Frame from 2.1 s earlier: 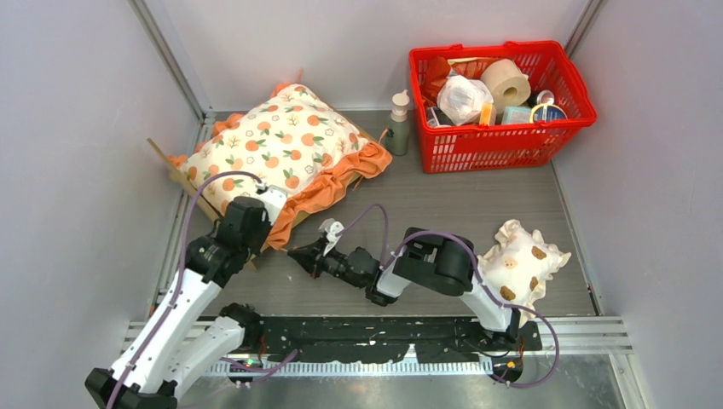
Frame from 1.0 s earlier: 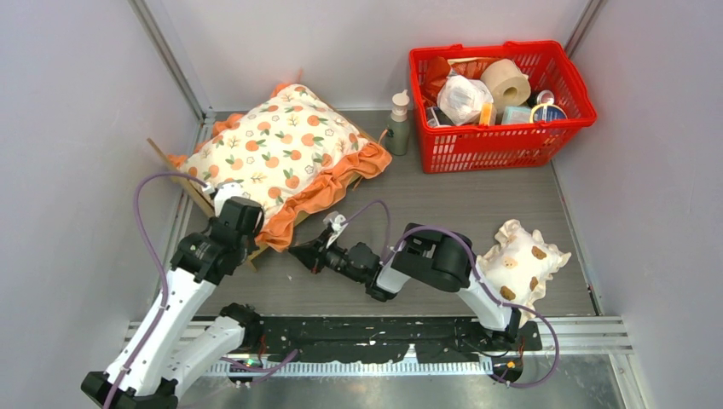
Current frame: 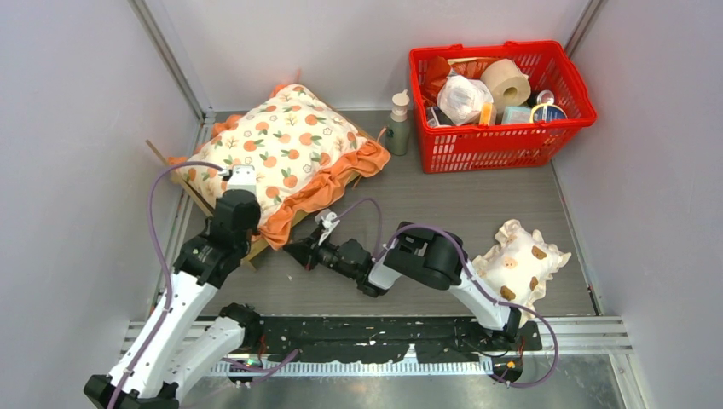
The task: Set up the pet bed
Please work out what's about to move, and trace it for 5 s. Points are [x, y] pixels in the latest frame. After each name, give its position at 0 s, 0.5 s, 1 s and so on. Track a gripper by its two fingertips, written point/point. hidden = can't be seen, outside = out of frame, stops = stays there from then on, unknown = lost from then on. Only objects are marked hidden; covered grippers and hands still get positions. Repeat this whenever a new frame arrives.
robot's left gripper: [241, 212]/[241, 212] [255, 218]/[255, 218] [265, 233]/[265, 233] [261, 233]/[261, 233] [251, 228]/[251, 228] [243, 236]/[243, 236] [249, 229]/[249, 229] [262, 231]/[262, 231] [264, 232]/[264, 232] [268, 238]/[268, 238] [263, 230]/[263, 230]
robot's right gripper: [286, 245]/[286, 245] [283, 247]/[283, 246] [273, 238]/[273, 238] [279, 237]/[280, 237] [279, 256]/[280, 255] [272, 256]/[272, 256] [279, 254]/[279, 253] [276, 253]/[276, 252] [276, 250]/[276, 250] [277, 244]/[278, 243] [280, 236]/[281, 235]

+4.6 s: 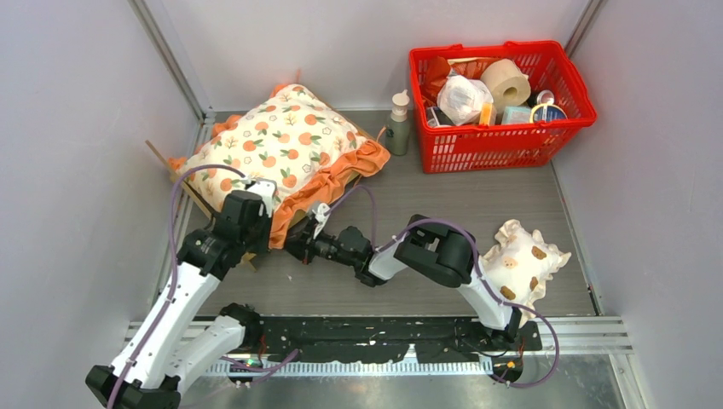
robot's left gripper: [265, 237]/[265, 237] [266, 222]/[266, 222] [250, 214]/[266, 218] [236, 207]/[255, 212] [249, 216]/[268, 206] [253, 207]/[265, 197] [271, 241]/[279, 238] [258, 234]/[271, 229] [261, 251]/[272, 247] [263, 255]/[274, 251] [264, 248]/[264, 248]

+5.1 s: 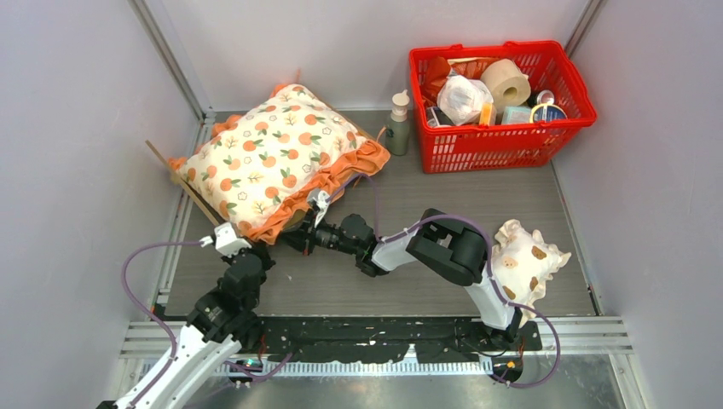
robot's left gripper: [261, 240]/[261, 240] [251, 229]/[251, 229] [251, 227]/[251, 227] [255, 231]/[255, 231] [232, 238]/[244, 233] [248, 232]/[262, 234] [278, 236]/[285, 250] [286, 267]/[279, 281] [278, 264]/[268, 274] [269, 255]/[260, 263] [287, 243]/[283, 251]

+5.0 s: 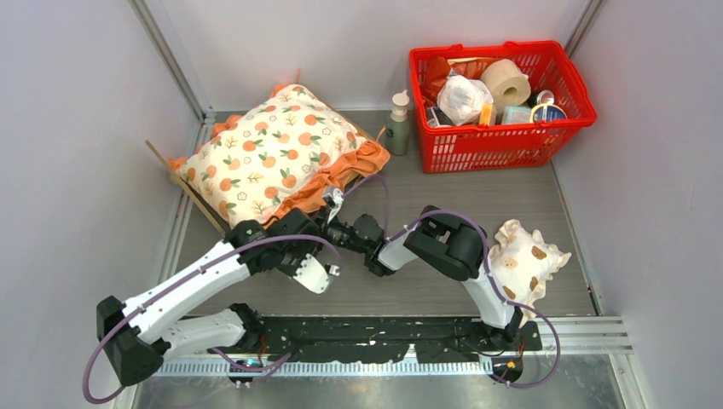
robot's left gripper: [287, 243]/[283, 251] [286, 213]/[295, 223] [269, 258]/[288, 261] [271, 265]/[294, 266] [273, 244]/[273, 244] [258, 217]/[258, 217] [244, 208]/[257, 209] [249, 210]/[267, 214] [245, 212]/[251, 213] [234, 198]/[256, 202] [244, 214]/[261, 217]

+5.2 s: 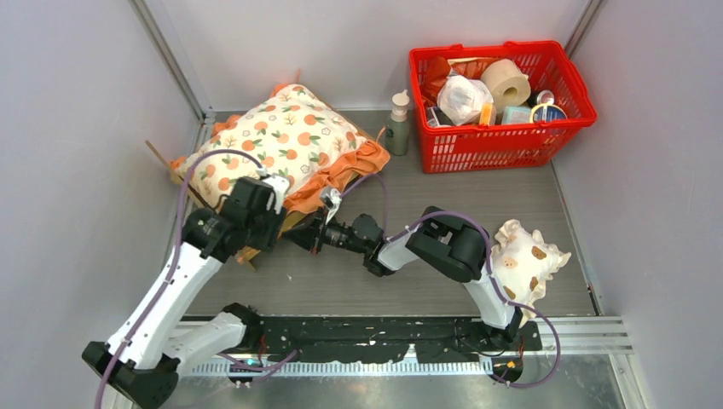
robot's left gripper: [256, 232]/[272, 238] [258, 237]/[267, 243] [255, 239]/[264, 244] [259, 243]/[261, 243] [265, 236]/[265, 236] [268, 229]/[268, 229] [268, 227]/[268, 227] [261, 228]/[261, 228] [262, 234]/[262, 234] [246, 231]/[264, 226] [246, 209]/[266, 213]

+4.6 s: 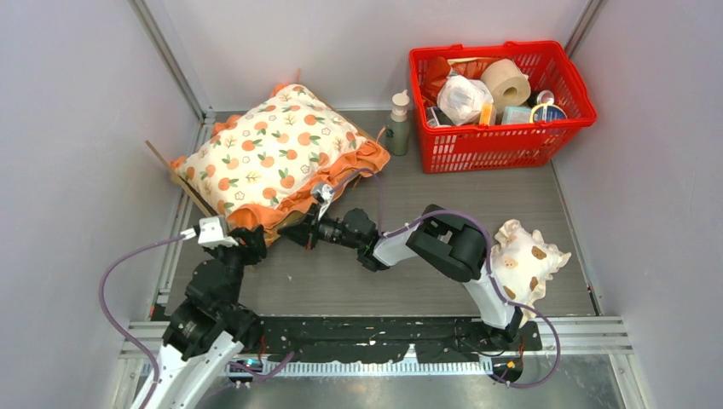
robot's left gripper: [241, 227]/[260, 224] [249, 208]/[270, 213] [267, 216]/[283, 224] [247, 213]/[267, 218] [241, 208]/[260, 211] [249, 204]/[268, 208] [273, 206]/[288, 216] [286, 211]/[297, 222] [260, 183]/[277, 190] [233, 193]/[254, 197] [223, 196]/[246, 197]
robot's right gripper: [279, 231]/[279, 231] [282, 228]/[282, 227] [286, 223]/[287, 223] [287, 222]/[287, 222] [291, 217]/[291, 216] [296, 219]/[299, 217] [297, 219]/[300, 217] [308, 223]/[312, 221] [298, 227]/[303, 224] [255, 246]/[262, 244] [256, 252]/[264, 250]

